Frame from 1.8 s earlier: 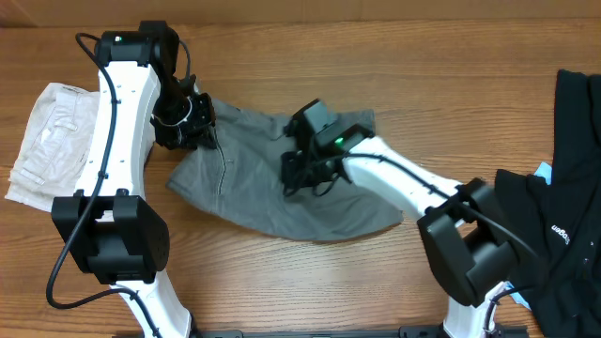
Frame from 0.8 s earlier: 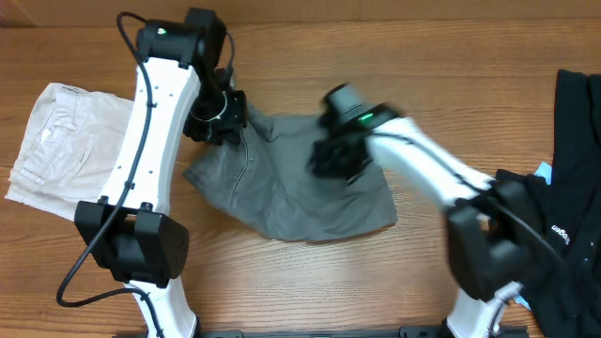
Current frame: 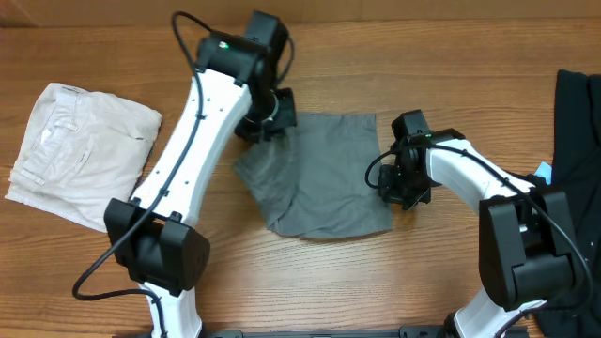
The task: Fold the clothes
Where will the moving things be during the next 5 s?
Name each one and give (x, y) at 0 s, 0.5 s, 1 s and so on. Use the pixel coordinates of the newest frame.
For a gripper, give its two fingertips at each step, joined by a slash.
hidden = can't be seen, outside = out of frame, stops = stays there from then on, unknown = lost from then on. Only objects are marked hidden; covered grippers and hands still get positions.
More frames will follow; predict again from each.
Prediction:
gray shorts: (317, 173) (324, 176) (324, 173) (326, 171) (326, 171) (330, 178) (344, 186) (361, 182) (361, 182) (361, 182) (356, 178)
robot's left gripper: (279, 135)/(281, 134) (305, 146)/(317, 144) (294, 113)/(320, 109) (243, 80)/(268, 74) (273, 72)/(297, 70) (281, 128)/(302, 126) (245, 190)/(262, 190) (256, 126)/(298, 126) (303, 114)/(335, 121) (320, 128)/(349, 134) (330, 133)/(351, 134)
robot's right gripper: (386, 199)/(392, 200) (385, 199)/(392, 200) (381, 198)/(395, 200) (386, 157)/(402, 160) (343, 181)/(356, 181) (354, 221)/(369, 223) (386, 176)/(410, 181) (404, 142)/(438, 148) (413, 125)/(453, 135) (413, 130)/(454, 139) (413, 130)/(453, 140)

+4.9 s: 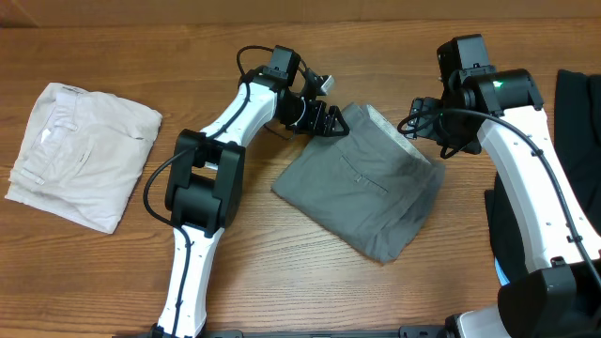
gray shorts: (362, 182) (328, 163) (294, 145) (217, 124) (137, 114) (98, 121) (84, 138) (81, 146) stops
robot's left gripper: (328, 131)/(349, 132) (349, 151)/(349, 151) (296, 126)/(296, 126) (185, 97)/(185, 97) (82, 80)/(83, 80) (24, 103)/(24, 103) (22, 129)/(29, 124) (7, 149)/(45, 115) (113, 101)/(153, 82) (187, 151)/(229, 152) (151, 147)/(193, 145)
robot's right gripper: (413, 130)/(453, 140) (412, 130)/(452, 140) (412, 130)/(452, 140) (412, 130)/(452, 139) (412, 131)/(452, 140) (412, 131)/(452, 141) (412, 132)/(452, 142) (411, 132)/(453, 142) (388, 97)/(434, 107) (383, 125)/(428, 131) (384, 126)/(429, 132)

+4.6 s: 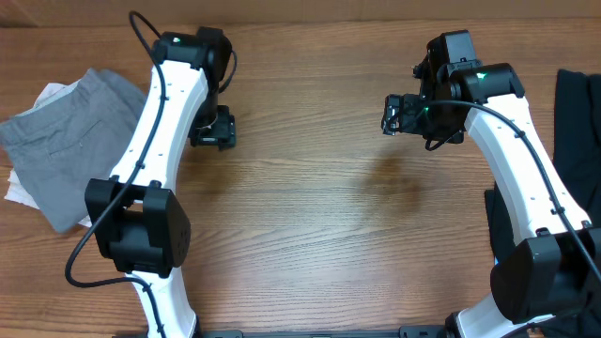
gray shorts: (81, 146) (81, 146) (81, 146) (81, 146) (81, 146) (84, 142) (91, 134) (93, 130) (92, 130) (80, 132) (80, 132)
folded beige shorts: (83, 154) (83, 154) (83, 154) (83, 154) (84, 154) (87, 153) (94, 150) (96, 148) (95, 147) (84, 148) (81, 149)
robot's left gripper: (180, 150)/(220, 150) (150, 148)/(190, 145) (145, 139)/(181, 137) (150, 138)/(175, 137) (158, 144)/(162, 144) (142, 87)/(142, 87) (138, 97)/(156, 91) (145, 92)/(171, 85) (174, 126)/(183, 123) (142, 139)/(159, 132) (170, 126)/(214, 121)
robot's right gripper: (384, 126)/(429, 132) (384, 126)/(429, 132) (384, 126)/(429, 132) (384, 128)/(429, 133) (384, 128)/(430, 133) (384, 128)/(430, 134) (385, 130)/(430, 136) (385, 130)/(430, 136) (385, 132)/(431, 138) (385, 132)/(431, 137) (380, 98)/(425, 103)

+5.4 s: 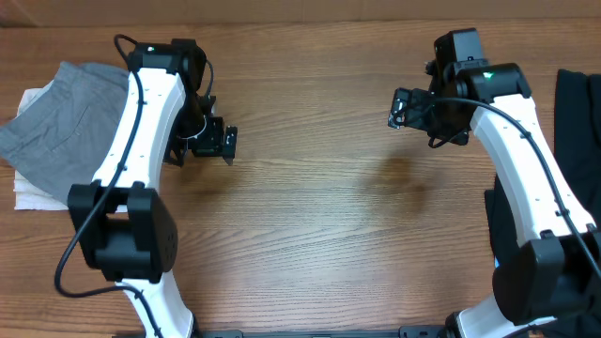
robot's left gripper: (185, 166)/(231, 163) (151, 132)/(211, 130) (137, 199)/(197, 195) (138, 211)/(197, 206) (138, 211)/(197, 206) (138, 211)/(197, 206) (138, 211)/(197, 206) (138, 211)/(197, 206) (138, 211)/(197, 206) (146, 225)/(202, 220) (157, 197)/(206, 193)
robot's right gripper: (390, 120)/(435, 131) (428, 111)/(479, 125) (440, 190)/(491, 204) (439, 198)/(489, 212) (447, 200)/(499, 213) (441, 196)/(489, 200) (433, 187)/(481, 185) (429, 191)/(476, 189) stops

